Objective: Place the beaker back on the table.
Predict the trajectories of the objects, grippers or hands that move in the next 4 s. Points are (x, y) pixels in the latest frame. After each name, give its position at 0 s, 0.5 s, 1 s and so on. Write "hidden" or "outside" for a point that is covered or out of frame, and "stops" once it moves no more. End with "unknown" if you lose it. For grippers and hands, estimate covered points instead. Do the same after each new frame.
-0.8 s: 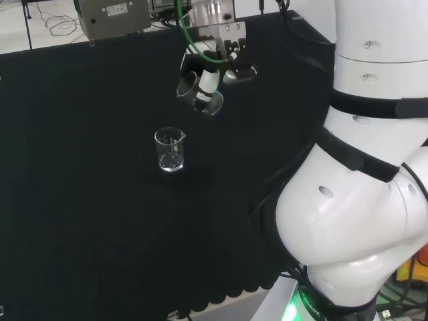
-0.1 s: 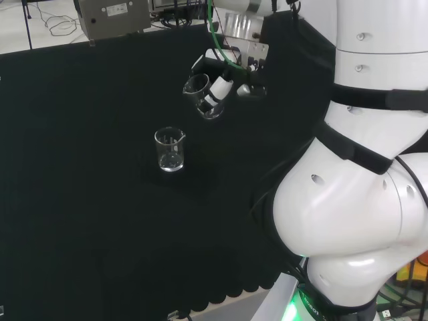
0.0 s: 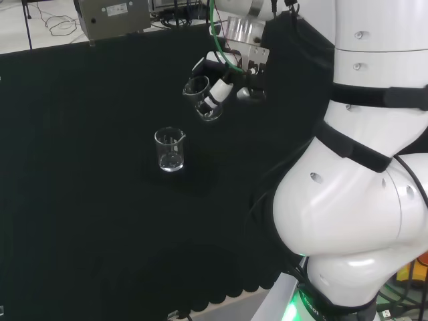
clear glass beaker: (203, 99) (201, 103) (200, 108) (198, 110) (199, 113) (200, 117) stops
robot's hand: (195, 100) (192, 107) (191, 107) (189, 111) (190, 115) (191, 118) (194, 120) (196, 120) (199, 116)

